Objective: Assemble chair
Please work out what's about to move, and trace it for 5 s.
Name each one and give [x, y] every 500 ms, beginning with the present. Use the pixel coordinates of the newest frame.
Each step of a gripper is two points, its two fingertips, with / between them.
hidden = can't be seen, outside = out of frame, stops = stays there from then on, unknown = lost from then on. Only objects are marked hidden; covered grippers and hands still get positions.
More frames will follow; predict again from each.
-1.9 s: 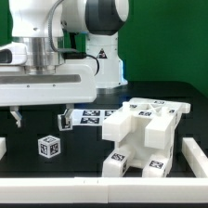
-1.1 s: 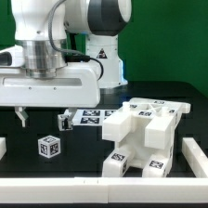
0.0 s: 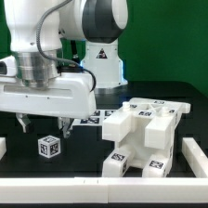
white cube nut with markers: [49, 147] [49, 147] [49, 147] [61, 127] [79, 94] [105, 81] [137, 83] [150, 89] [158, 95] [165, 101] [165, 102]
gripper: [32, 133]/[61, 137] [32, 133]/[61, 137] [32, 143]/[58, 148] [39, 144]/[51, 147] [64, 99]/[78, 100] [103, 78]/[118, 78] [119, 80]/[135, 82] [141, 86]/[157, 87] [154, 92]/[171, 93] [157, 98]/[174, 100] [157, 100]/[174, 102]

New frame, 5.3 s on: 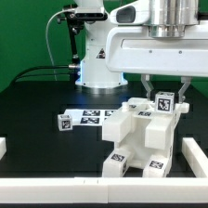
white cube nut with markers: [164, 103] [164, 103] [166, 103] [169, 103] [171, 104] [171, 104] [171, 104] [171, 104] [171, 104] [172, 104] [174, 104]
white chair with markers: [144, 135] [144, 135] [145, 136] [147, 137] [149, 137] [149, 137] [149, 137] [150, 138] [150, 138] [151, 138] [153, 139]
gripper: [157, 101]/[174, 102] [157, 100]/[174, 102] [158, 100]/[174, 102] [161, 100]/[175, 103] [164, 100]/[175, 104] [158, 100]/[196, 103] [151, 102]/[191, 101] [156, 103]/[186, 102] [162, 102]/[179, 103] [164, 102]/[179, 104] [166, 102]/[179, 105]

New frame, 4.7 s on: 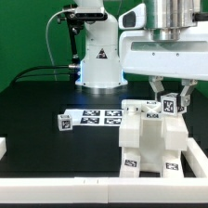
white cube nut with markers: [173, 104] [175, 104] [176, 105] [176, 105] [177, 105] [178, 105] [179, 105] [180, 104] stops
white chair with markers: [152, 138] [154, 139] [155, 139] [155, 139] [155, 139] [156, 139] [158, 139] [161, 140] stops
gripper: [165, 102]/[179, 104] [168, 102]/[179, 105] [164, 99]/[185, 105] [151, 100]/[189, 103] [159, 102]/[199, 103] [171, 102]/[188, 103] [173, 101]/[188, 104] [177, 101]/[188, 105] [171, 99]/[197, 106] [165, 101]/[205, 104] [163, 105]/[202, 105]

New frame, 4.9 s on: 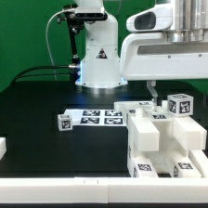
white cube nut with markers: [180, 105] [182, 106] [183, 105] [184, 106] [184, 106] [184, 106] [184, 105] [184, 105] [189, 105] [186, 107] [186, 107]
white chair with markers: [161, 140] [162, 140] [163, 140] [164, 140] [164, 140] [164, 140] [165, 140] [165, 139] [168, 138] [165, 139] [165, 139]
gripper: [163, 105]/[203, 105] [174, 105]/[192, 106] [177, 103]/[191, 106] [177, 103]/[192, 107] [166, 103]/[205, 105] [164, 106]/[204, 105] [173, 106]/[195, 106] [176, 105]/[193, 107] [182, 104]/[191, 107] [183, 103]/[195, 109] [173, 103]/outside

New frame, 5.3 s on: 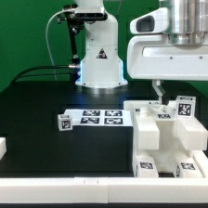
gripper: [169, 104]/outside [180, 104]/[198, 106] [183, 104]/[197, 107] [186, 103]/[196, 107] [172, 102]/[202, 108] [165, 104]/[205, 106] [175, 105]/outside [188, 106]/[201, 107] [195, 107]/[196, 107] [191, 105]/[205, 107] [170, 97]/outside

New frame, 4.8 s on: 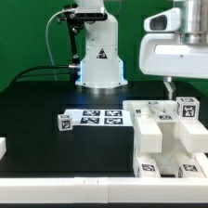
white chair with markers: [167, 140] [167, 140] [166, 140] [164, 138] [163, 137] stops
gripper: [179, 100]/outside [169, 102]/outside [173, 112]/[206, 112] [179, 111]/[196, 112] [178, 111]/[194, 113] [172, 110]/[201, 113] [159, 85]/[200, 85] [155, 83]/[196, 83] [104, 80]/[142, 78] [96, 87]/[132, 84] [69, 96]/[102, 94]

